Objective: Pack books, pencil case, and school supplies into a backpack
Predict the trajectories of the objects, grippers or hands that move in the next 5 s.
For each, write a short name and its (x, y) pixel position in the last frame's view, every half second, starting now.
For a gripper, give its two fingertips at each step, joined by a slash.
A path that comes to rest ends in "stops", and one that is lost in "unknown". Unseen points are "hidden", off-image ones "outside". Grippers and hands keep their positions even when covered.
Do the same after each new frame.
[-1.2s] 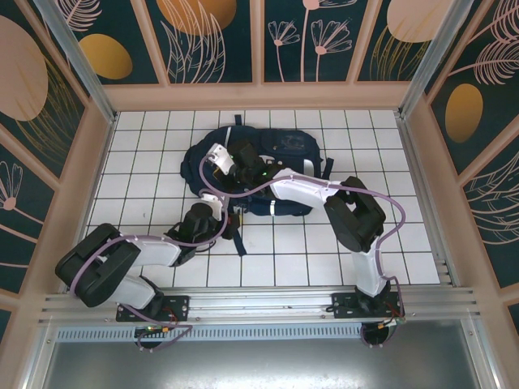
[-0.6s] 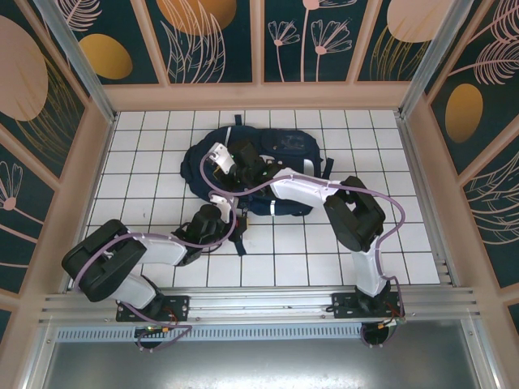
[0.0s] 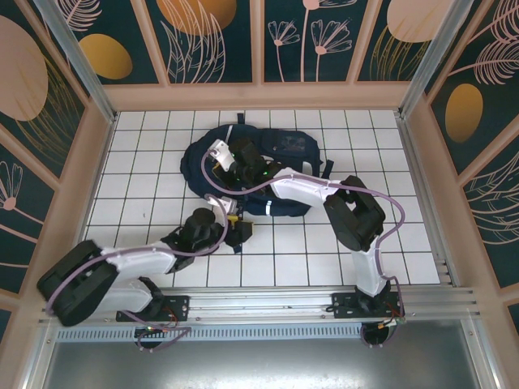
navy blue backpack: (252, 171) (257, 179) (261, 186) (264, 189) stops
left gripper: (242, 219)/(248, 227) (231, 210)/(235, 216) (220, 200)/(222, 206) (216, 196)/(219, 202) (217, 182)/(226, 194) (157, 172)/(188, 166) (125, 176)/(165, 160) (121, 187)/(159, 173) (122, 183)/(163, 171) (124, 180)/(165, 170) (124, 181)/(167, 171)
right gripper: (218, 175)/(221, 172) (221, 185)/(225, 181) (225, 194)/(228, 190) (228, 197)/(231, 193) (230, 202)/(243, 181) (319, 170)/(352, 169) (360, 159)/(401, 169) (354, 169)/(394, 176) (350, 180)/(391, 186) (347, 185)/(389, 190) (346, 179)/(387, 183)

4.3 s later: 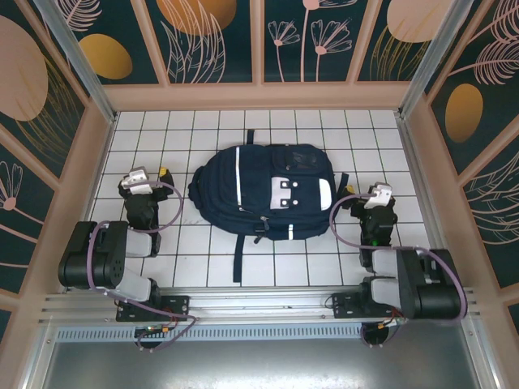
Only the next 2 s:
right gripper: (348, 187)/(389, 193) (346, 182)/(387, 186) (345, 176)/(386, 179) stops

